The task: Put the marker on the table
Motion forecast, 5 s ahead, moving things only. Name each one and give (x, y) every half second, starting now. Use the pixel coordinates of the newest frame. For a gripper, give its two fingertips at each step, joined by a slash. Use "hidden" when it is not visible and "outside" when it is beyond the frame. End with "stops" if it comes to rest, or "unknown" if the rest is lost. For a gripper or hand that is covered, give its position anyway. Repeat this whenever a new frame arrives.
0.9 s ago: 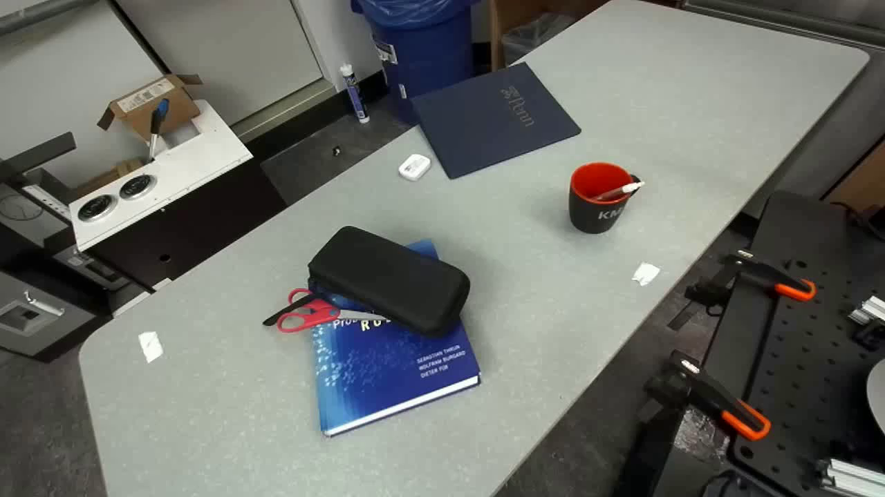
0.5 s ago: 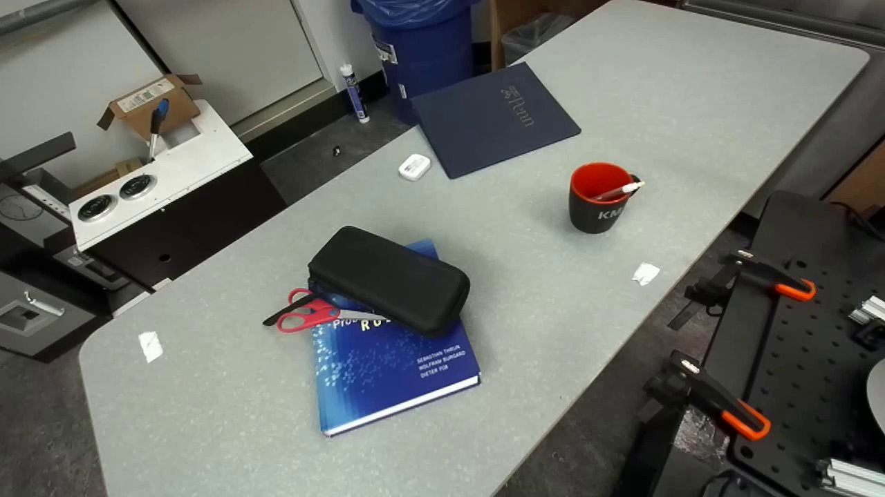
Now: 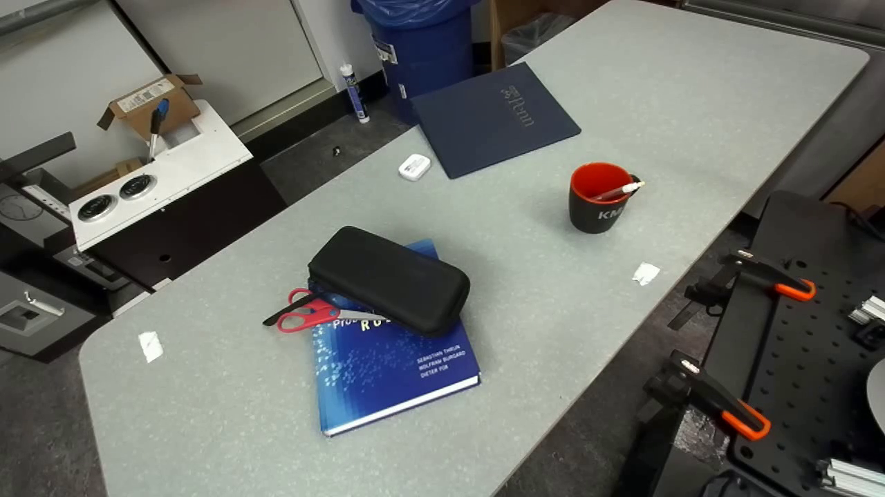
white marker: (613, 193) (613, 193) (613, 193) (613, 193) (613, 193) (613, 193) (613, 193) (612, 192) (612, 189) (616, 160) (571, 137)
gripper: outside outside/(701, 39) (691, 60)/(692, 113) (682, 85)/(678, 136) (672, 136)/(661, 184) (674, 148)/(660, 194) (662, 155)/(649, 196) (648, 179)/(644, 193) (645, 182)/(644, 187) (673, 152)/(672, 157) (610, 115)/(608, 120)

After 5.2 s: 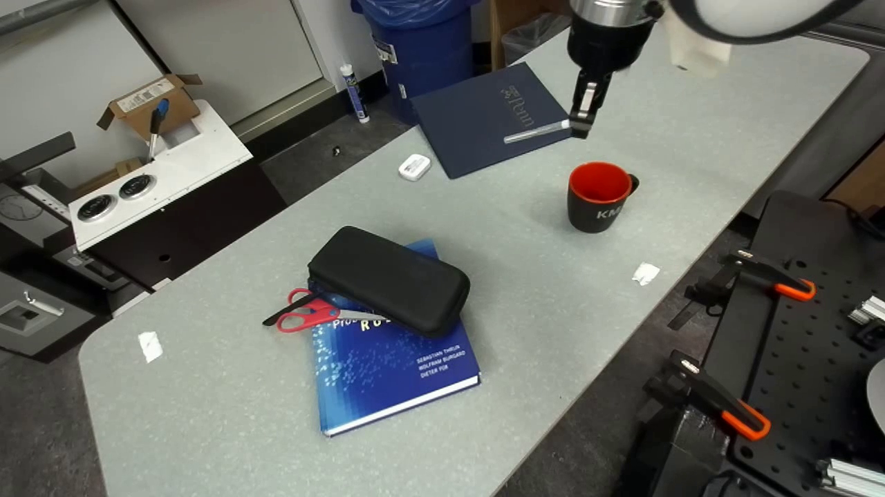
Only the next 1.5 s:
white marker: (542, 131) (486, 194) (468, 216) (466, 223)
gripper: (579, 128)/(577, 133) (516, 192)/(514, 196) (502, 204)/(495, 223) (507, 176)/(493, 215)

